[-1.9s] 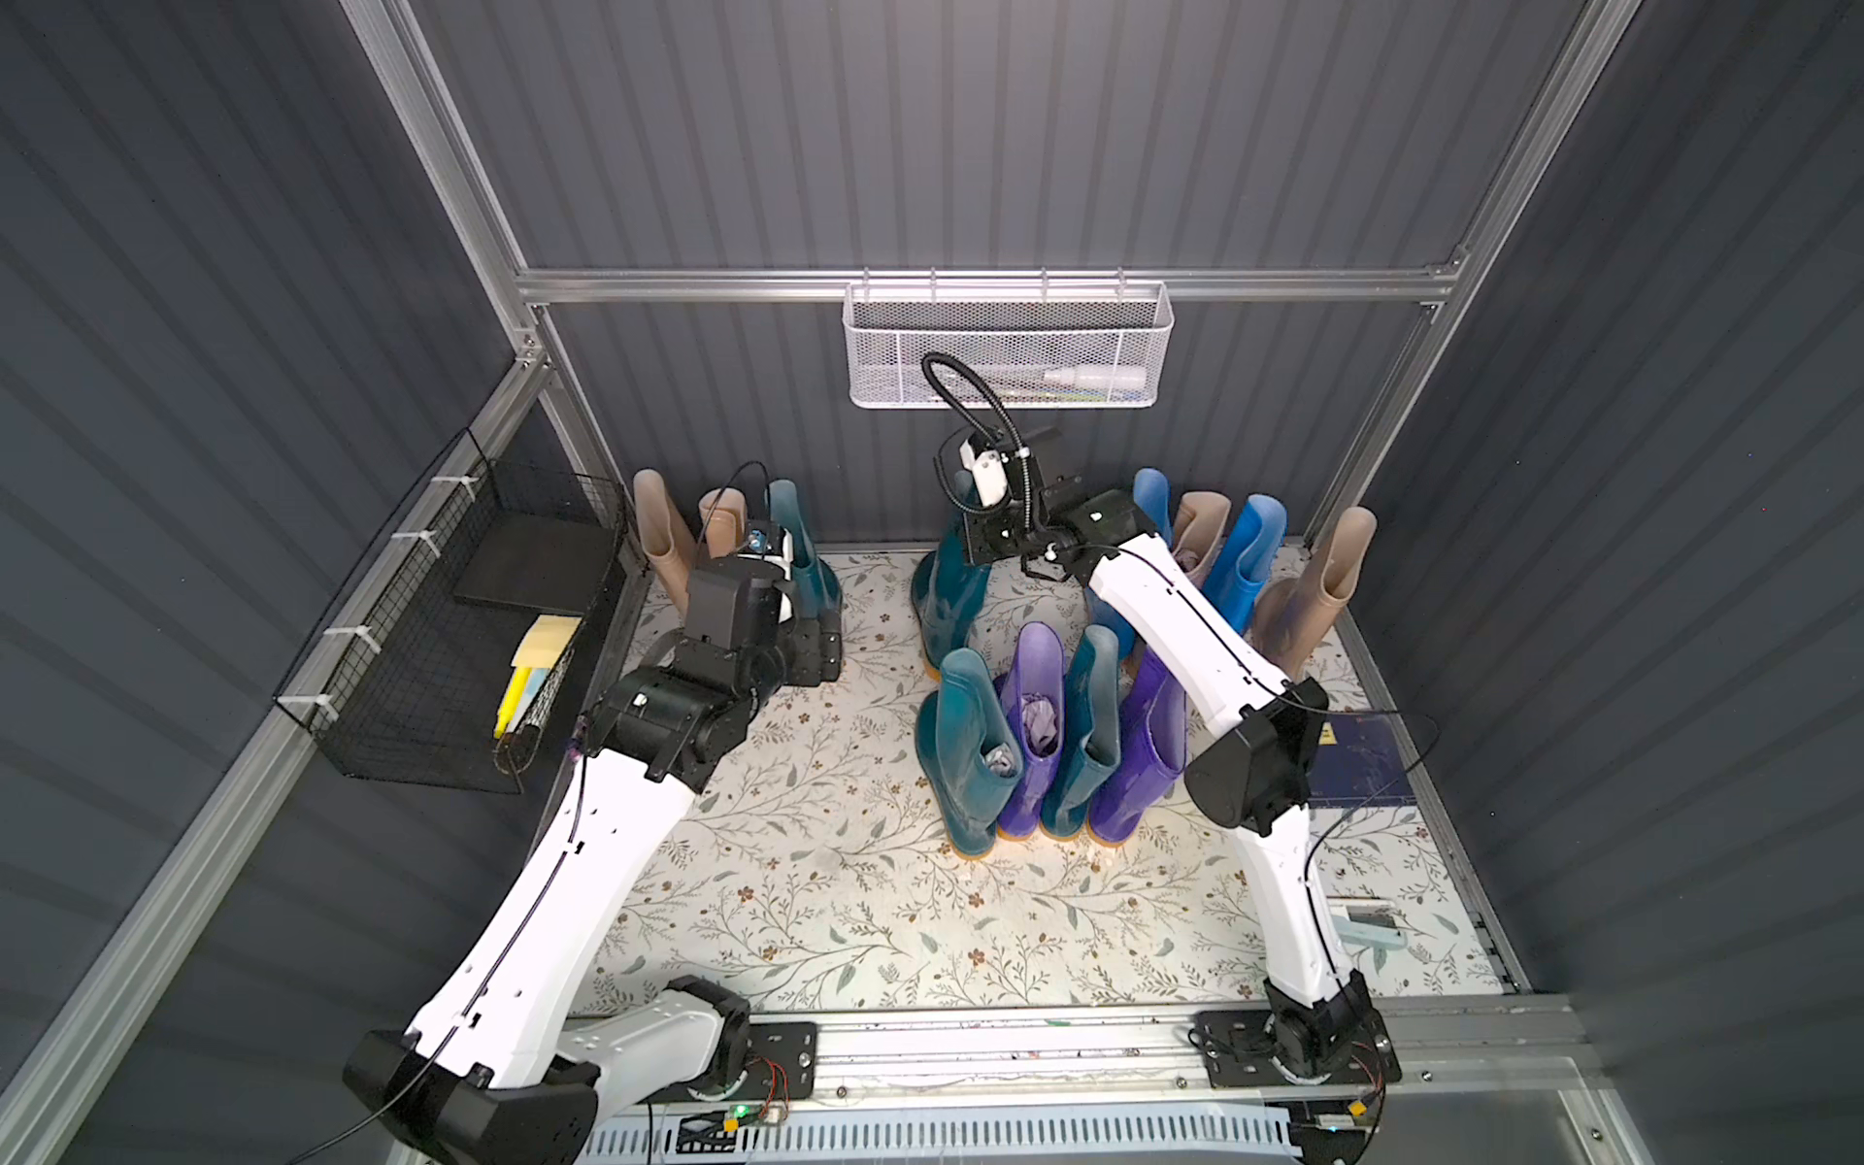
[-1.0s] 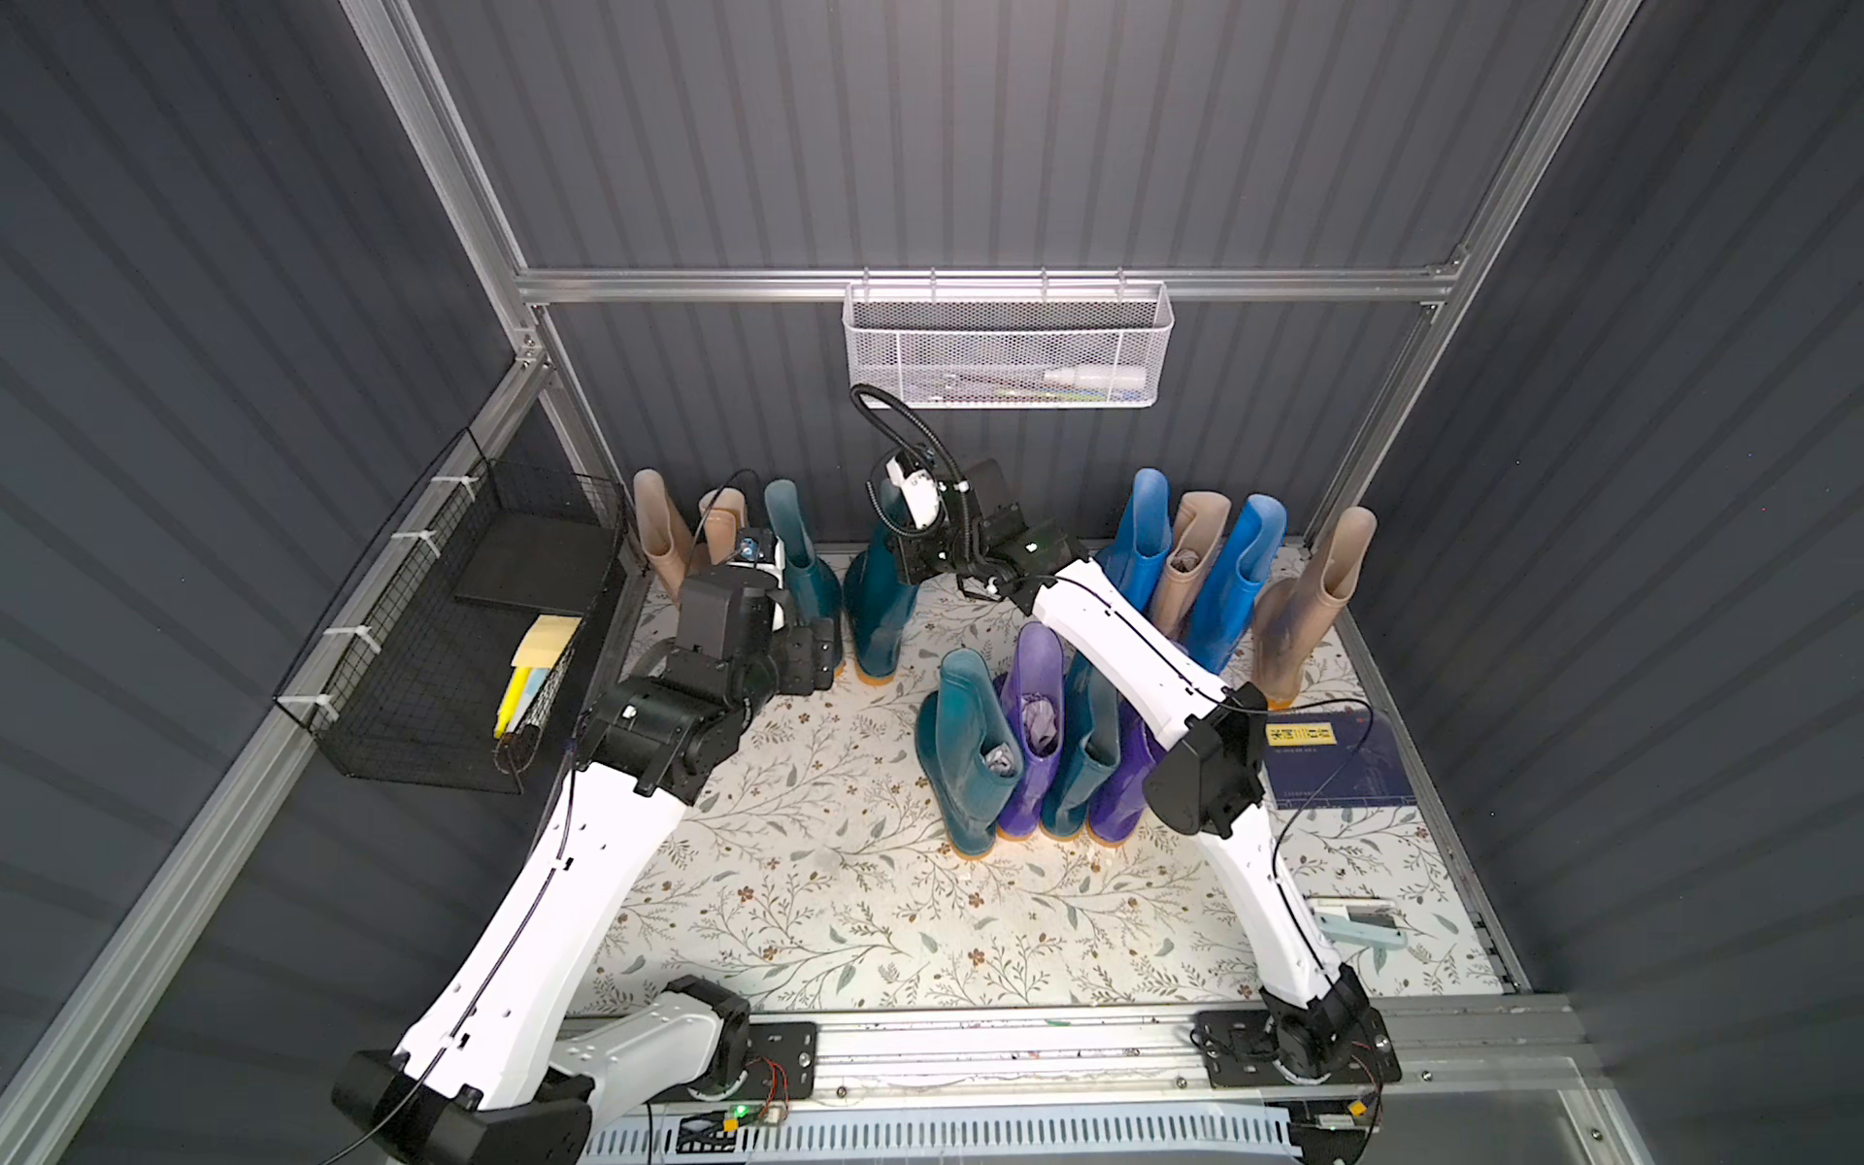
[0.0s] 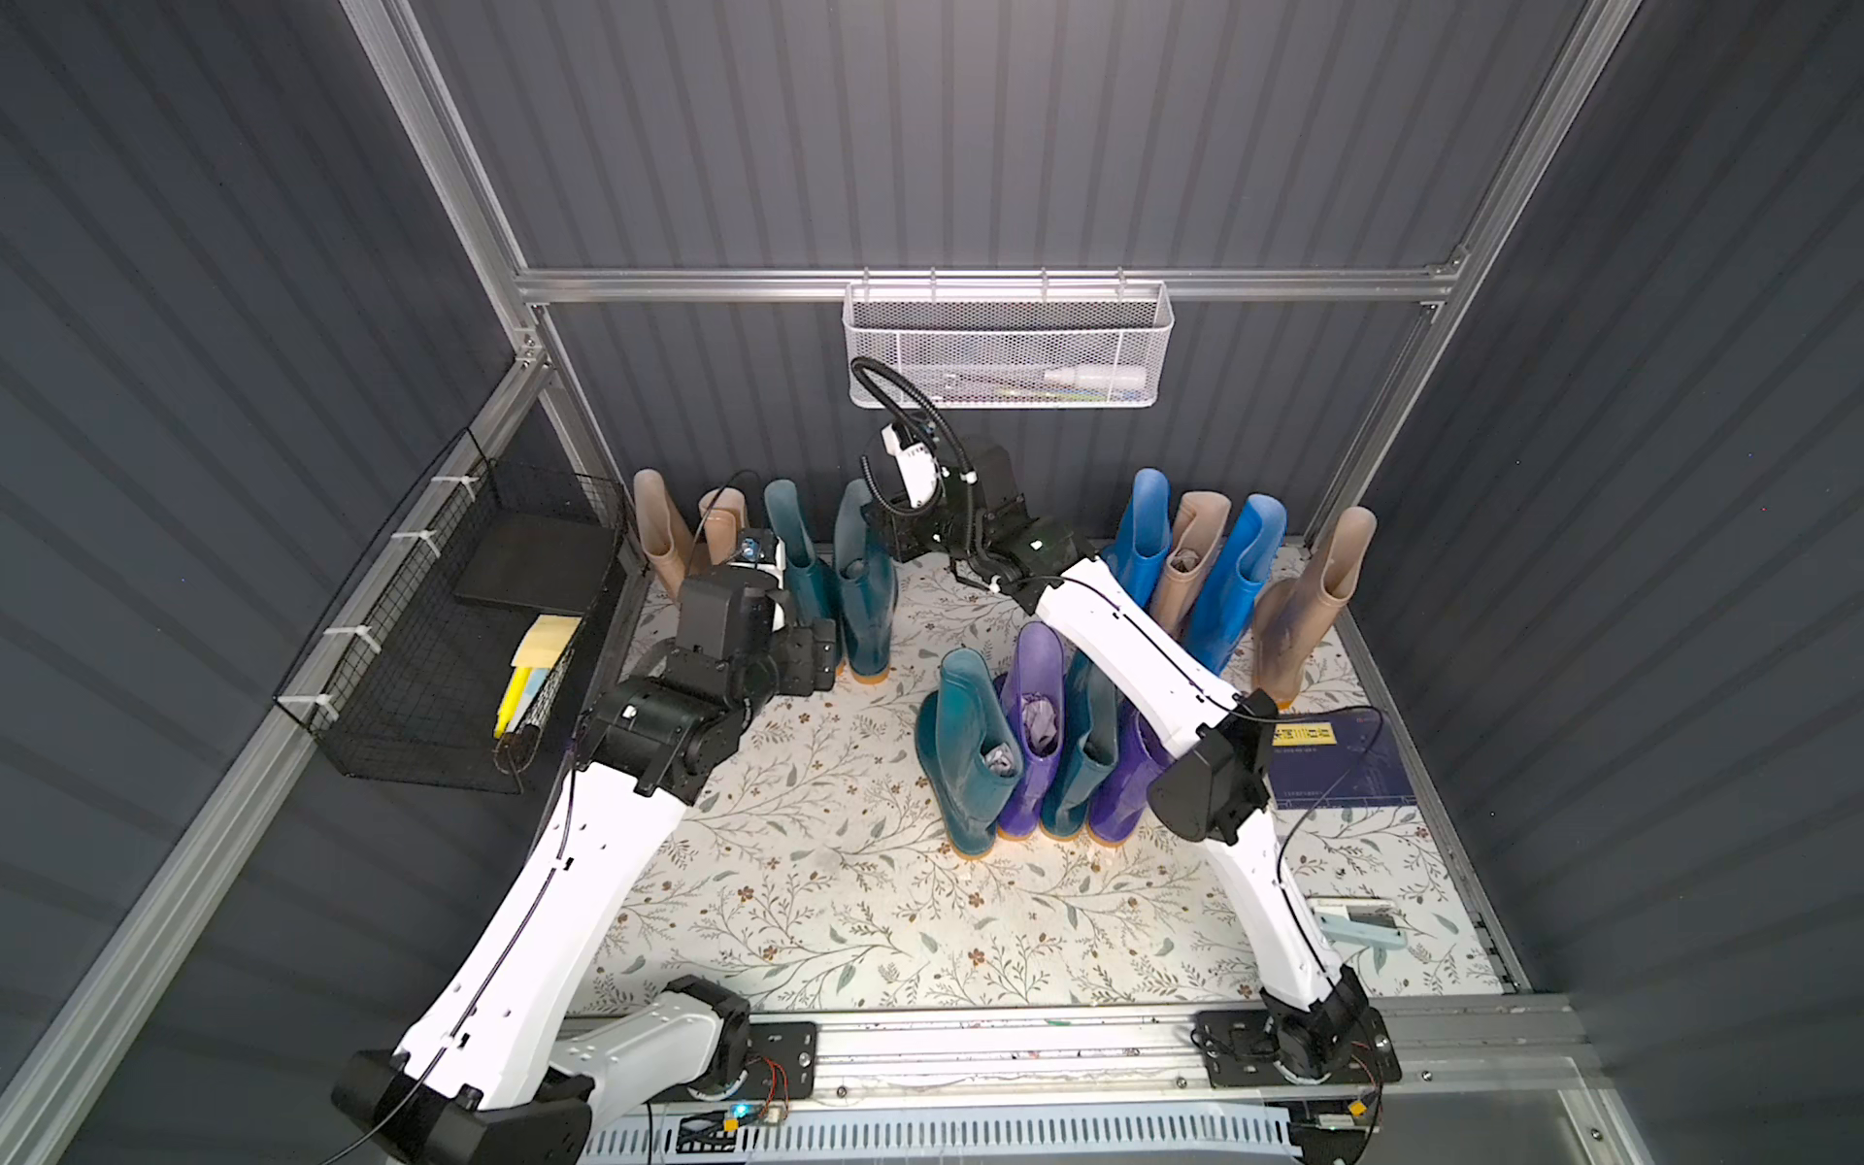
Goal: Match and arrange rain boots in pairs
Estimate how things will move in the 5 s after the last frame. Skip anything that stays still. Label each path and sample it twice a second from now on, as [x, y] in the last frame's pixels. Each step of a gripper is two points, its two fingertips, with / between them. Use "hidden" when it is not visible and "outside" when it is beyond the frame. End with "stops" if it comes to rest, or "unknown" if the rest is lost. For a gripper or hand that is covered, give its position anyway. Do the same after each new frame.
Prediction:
blue rain boot: [1127, 574] [1127, 574] [1127, 574] [1127, 574] [1127, 574] [1126, 574] [1125, 574] [1124, 574] [1121, 577] [1092, 568] [1059, 566]
robot's left gripper: [745, 624]/[823, 630] [762, 576]/[843, 579] [835, 562]/[907, 569] [865, 561]/[931, 563] [869, 562]/[934, 564] [868, 562]/[934, 565] [864, 568]/[931, 570] [858, 569]/[925, 572] [851, 571]/[920, 575] [845, 575]/[915, 580] [838, 580]/[908, 586]
robot's right gripper: [861, 513]/[890, 502] [1021, 441]/[1070, 430] [1150, 464]/[1204, 466] [1128, 490]/[1174, 494] [1131, 496]/[1176, 500] [1126, 509]/[1169, 513] [1125, 513]/[1153, 516] [1135, 511]/[1137, 511] [1130, 507]/[1132, 507] [1110, 495]/[1112, 495] [1069, 494]/[1071, 494]

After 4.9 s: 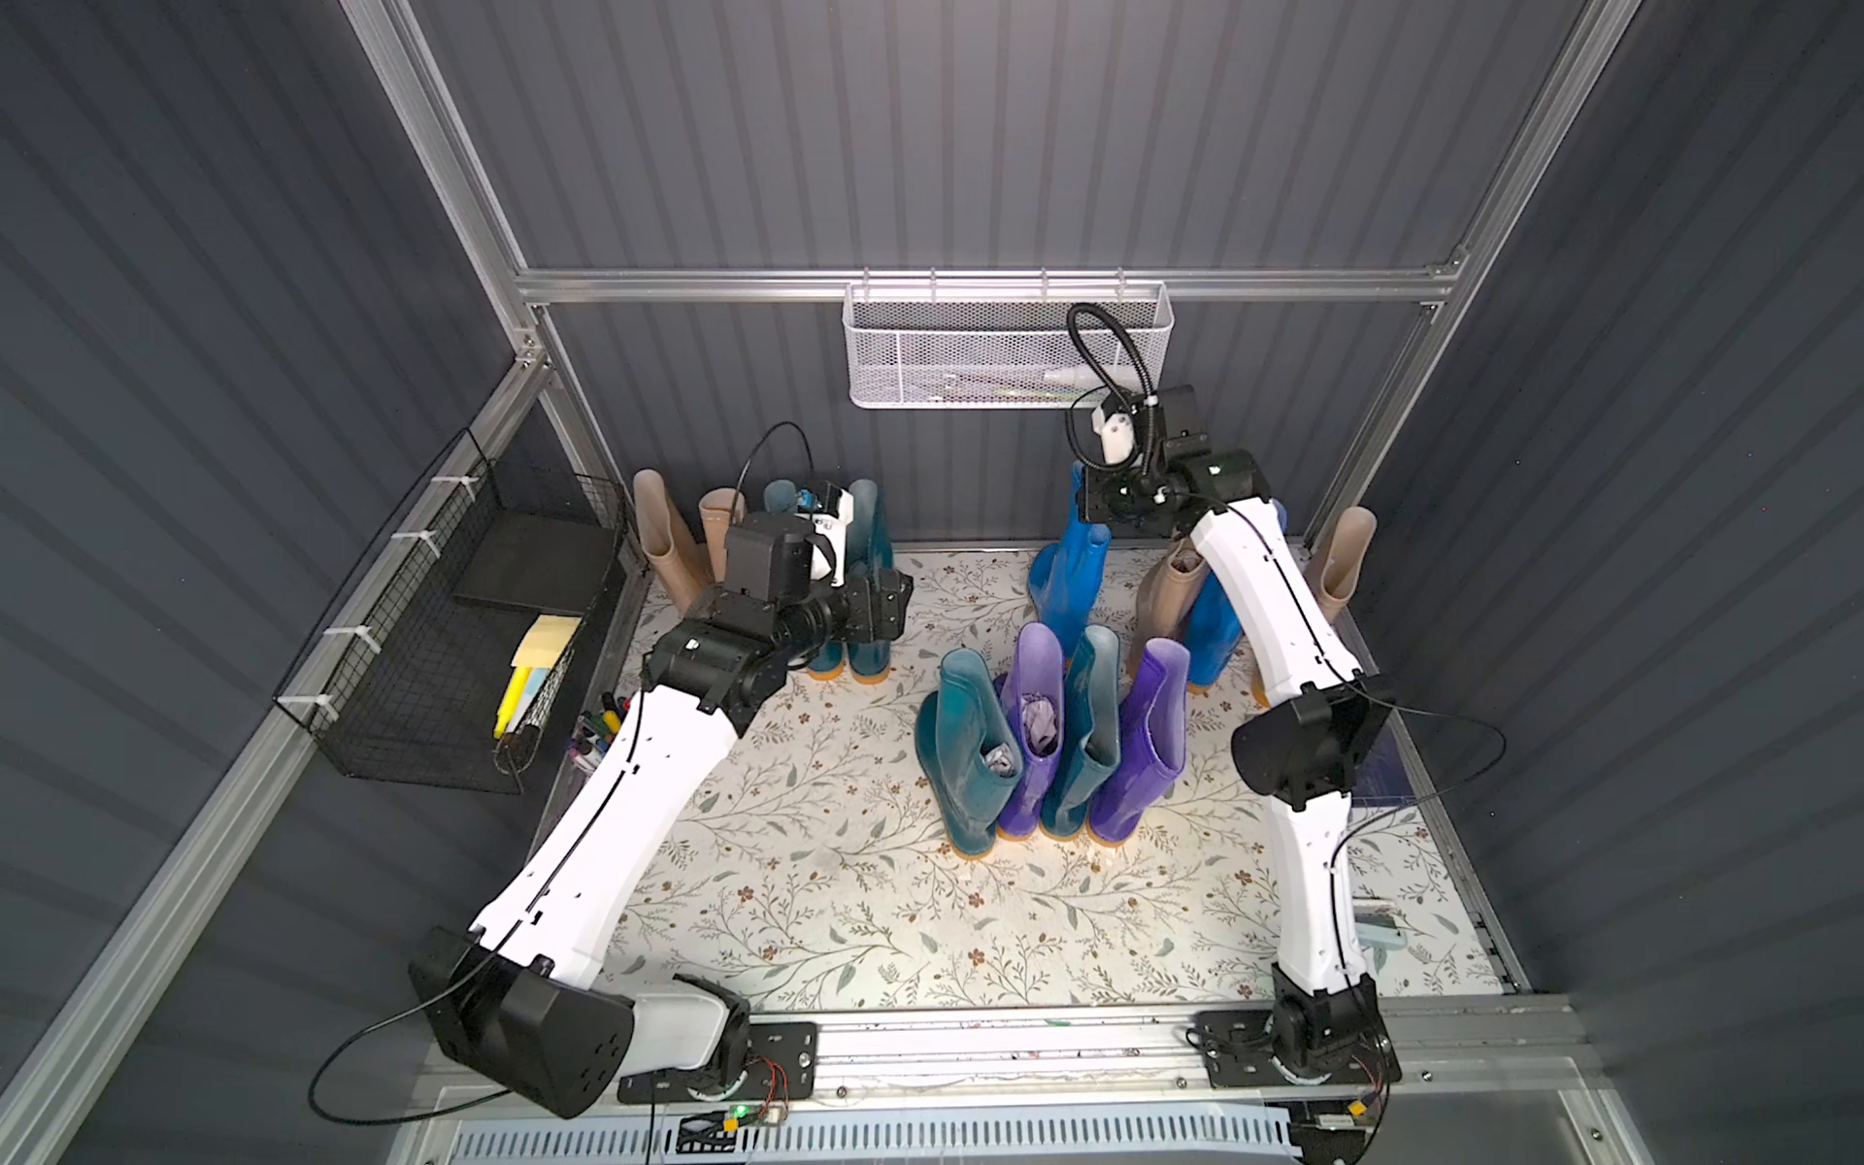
blue rain boot: [1069, 568] [1019, 556] [973, 573] [952, 579] [936, 587] stops
robot's left gripper: [840, 578]/[910, 583] [834, 594]/[905, 600] [826, 603]/[897, 609] [826, 603]/[897, 610] [826, 603]/[897, 611] [822, 603]/[895, 610] [824, 581]/[900, 590] [863, 513]/[937, 527] [968, 531]/[1028, 560] [981, 560]/[1039, 588] [980, 564]/[1038, 592]
robot's right gripper: [1078, 498]/[1080, 498] [1030, 485]/[1032, 485] [976, 509]/[978, 509] [957, 510]/[959, 510] [936, 522]/[938, 521] [918, 503]/[932, 501] [947, 481]/[965, 477] [1094, 474]/[1125, 472] [1207, 494]/[1258, 501] [1240, 519]/[1290, 532] [1237, 541]/[1282, 553]

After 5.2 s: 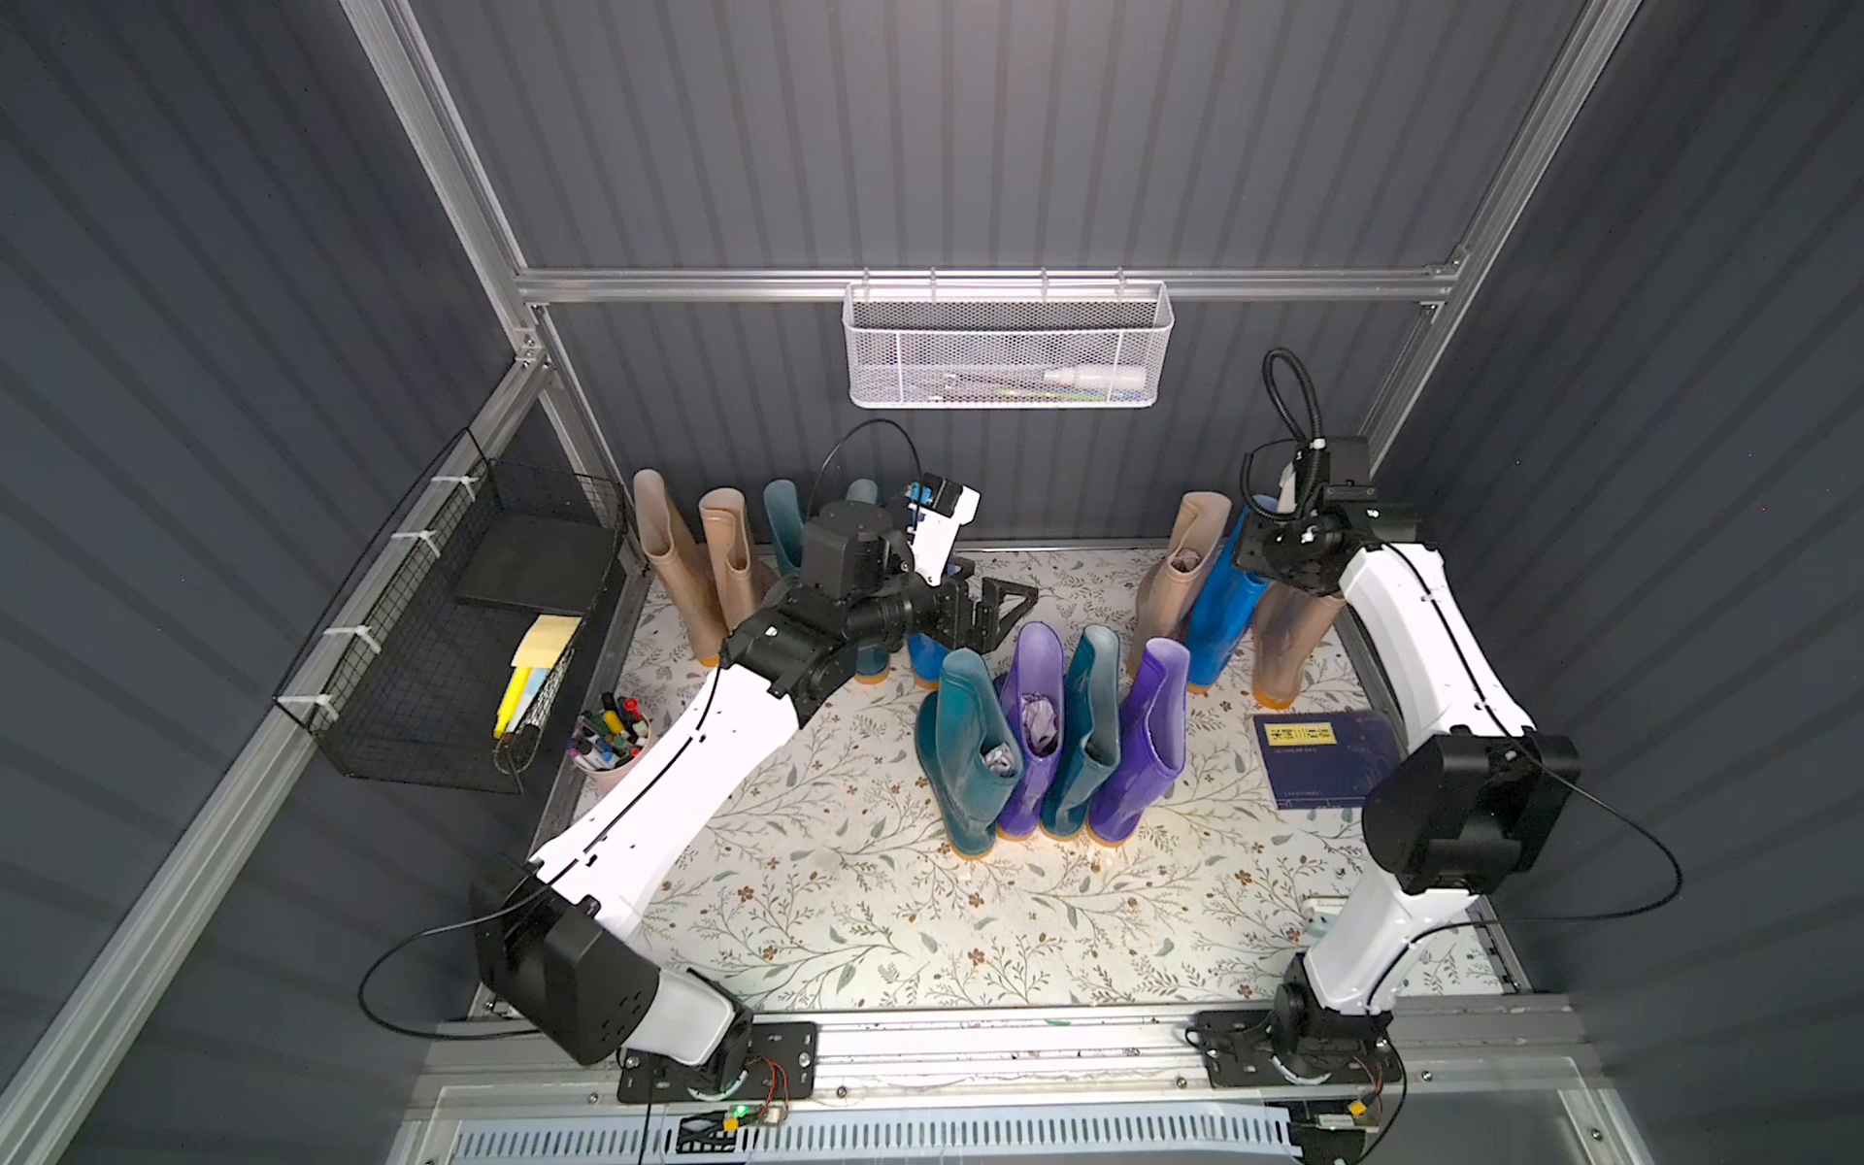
blue rain boot: [1229, 591] [1226, 591] [1251, 536] [1276, 481] [1220, 442] [1102, 449] [1083, 484] [1041, 503] [1011, 552] [998, 573] [995, 578]
robot's left gripper: [976, 566]/[1035, 594] [962, 570]/[1023, 599] [959, 571]/[1021, 599] [959, 572]/[1020, 601] [946, 573]/[1010, 601] [922, 585]/[989, 613] [910, 591]/[979, 620] stops
robot's right gripper: [1236, 550]/[1273, 561] [1251, 555]/[1253, 556] [1264, 528]/[1267, 529] [1340, 401]/[1343, 402] [1223, 367]/[1225, 367] [1112, 390]/[1113, 390] [1083, 423]/[1084, 423] [1044, 474]/[1046, 474] [1014, 521]/[1016, 521] [998, 541]/[1000, 541] [979, 526]/[1004, 525]

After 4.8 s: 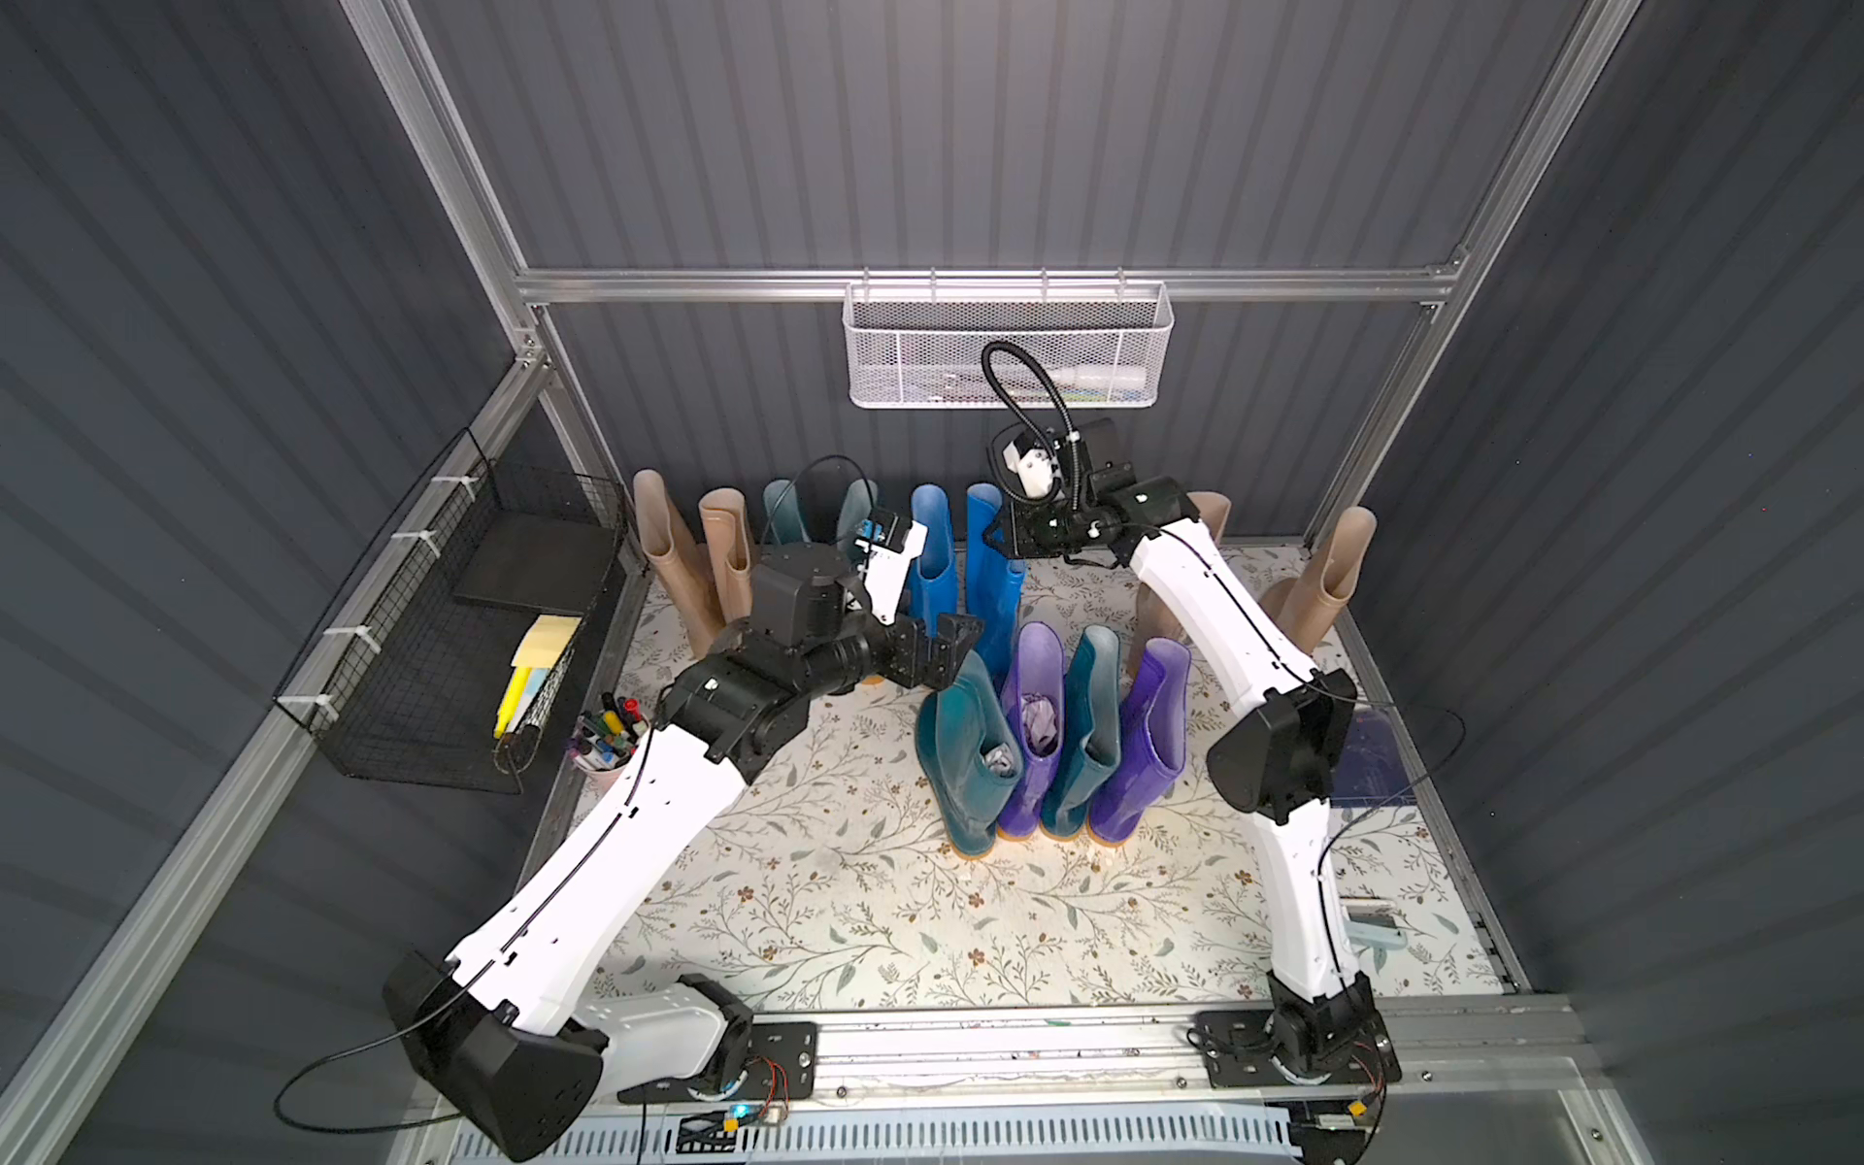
beige rain boot: [1174, 582] [1174, 582] [1174, 582] [1174, 582] [1174, 582] [1174, 582] [1169, 582] [1166, 578] [1134, 571] [1087, 568] [1063, 570]
robot's left gripper: [911, 595]/[980, 624] [908, 594]/[978, 622] [907, 594]/[978, 622] [925, 597]/[993, 624] [975, 569]/[1037, 592] [1019, 582]/[1076, 610] [985, 570]/[1048, 608] [976, 581]/[1040, 617] [963, 584]/[1029, 621] [952, 589]/[1019, 625] [948, 589]/[1015, 626]
robot's right gripper: [983, 539]/[999, 539] [979, 514]/[1008, 513] [992, 513]/[1024, 511] [1080, 497]/[1125, 498] [1198, 513]/[1259, 526] [1178, 532]/[1232, 546] [1181, 544]/[1204, 551] [1185, 534]/[1186, 535] [1166, 522]/[1168, 523] [1093, 520]/[1095, 520] [1059, 533]/[1061, 533]

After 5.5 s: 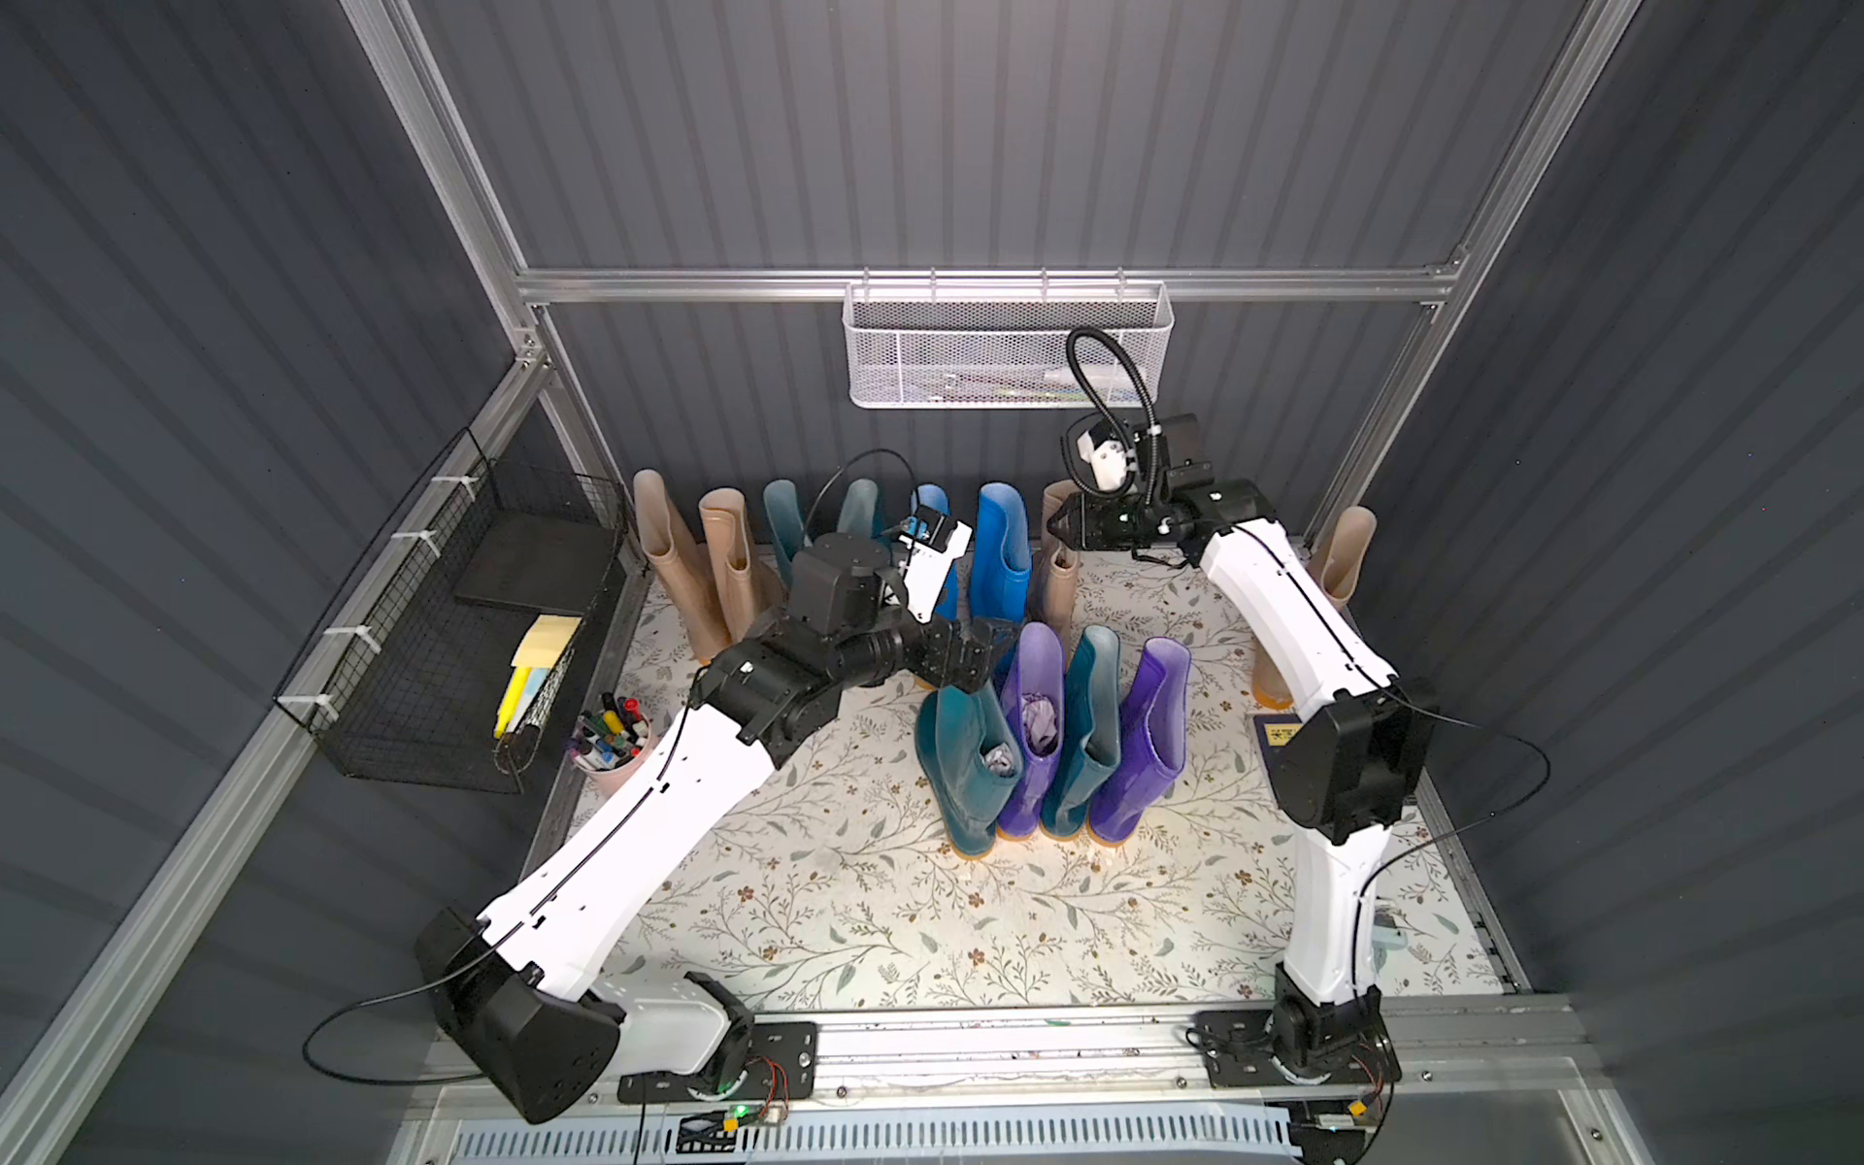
beige rain boot: [1305, 609] [1305, 609] [1305, 609] [1305, 609] [1305, 609] [1305, 609] [1300, 611] [1285, 619] [1247, 608] [1199, 586] [1142, 565]
robot's left gripper: [947, 593]/[1015, 629] [943, 590]/[1011, 626] [964, 568]/[1031, 605] [1060, 600]/[1115, 648] [1115, 633]/[1167, 689] [1109, 635]/[1162, 689] [1101, 629]/[1157, 684] [1083, 623]/[1142, 679] [1078, 626]/[1137, 682] [1064, 629]/[1125, 684] [1055, 620]/[1118, 675]
robot's right gripper: [1048, 527]/[1068, 527] [1063, 497]/[1097, 497] [1197, 497]/[1243, 506] [1330, 537]/[1404, 564] [1324, 556]/[1393, 587] [1325, 565]/[1384, 595] [1319, 566]/[1361, 590] [1314, 570]/[1320, 574] [1254, 546]/[1260, 548] [1175, 514]/[1181, 515] [1129, 509]/[1135, 509]

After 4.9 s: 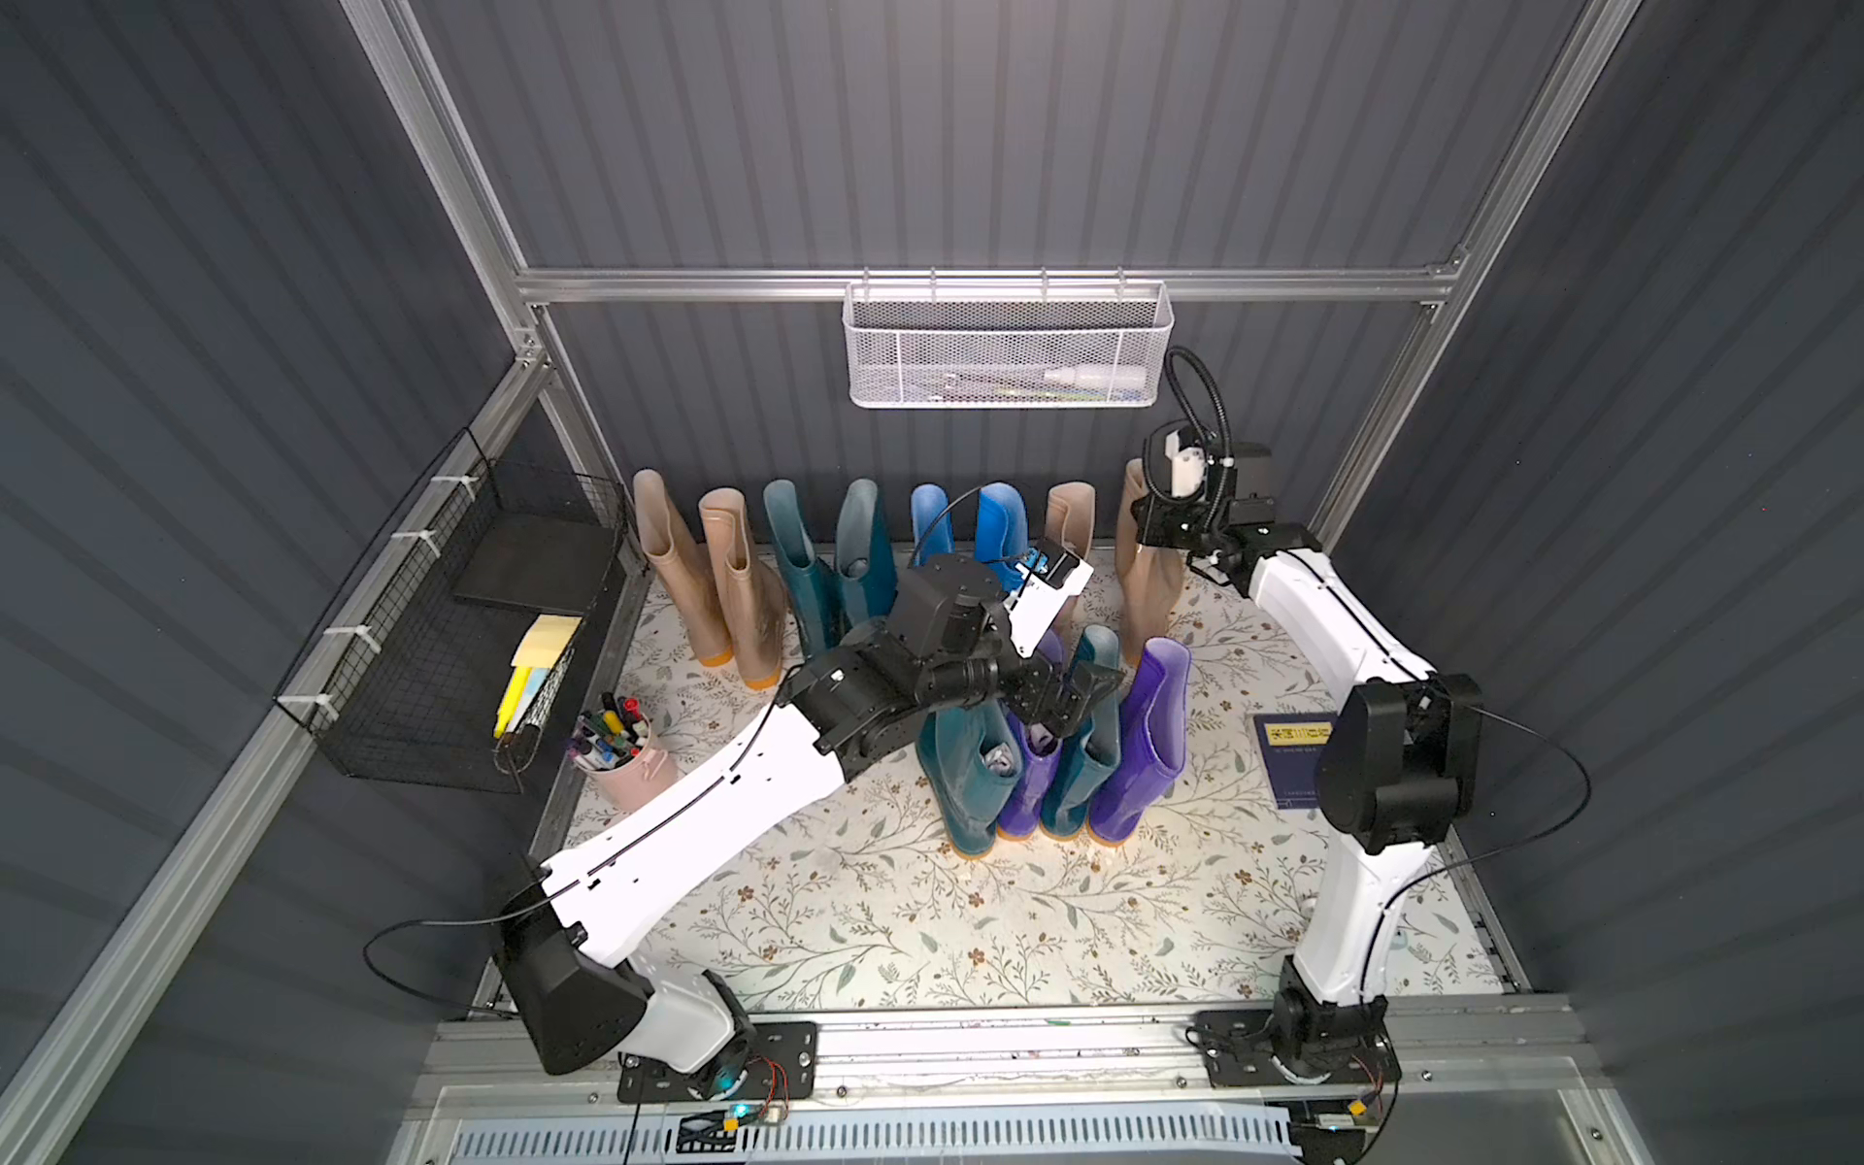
beige rain boot: [1147, 565] [1122, 565] [1107, 569] [1110, 576] [1119, 581] stops
robot's left gripper: [1056, 620]/[1118, 676] [1051, 625]/[1114, 680] [1048, 628]/[1112, 682] [1043, 623]/[1108, 677] [1026, 609]/[1095, 662] [1003, 602]/[1075, 651] [1008, 611]/[1074, 648] [1012, 632]/[1072, 662] [1042, 660]/[1054, 666] [1046, 662]/[1048, 663] [1044, 629]/[1047, 630]
robot's right gripper: [1133, 509]/[1139, 510] [1118, 511]/[1123, 511] [1104, 518]/[1109, 519] [1105, 523]/[1121, 524] [1104, 517]/[1139, 519] [1110, 504]/[1150, 507] [1135, 496]/[1180, 501] [1145, 528]/[1192, 536] [1145, 539]/[1191, 548] stops

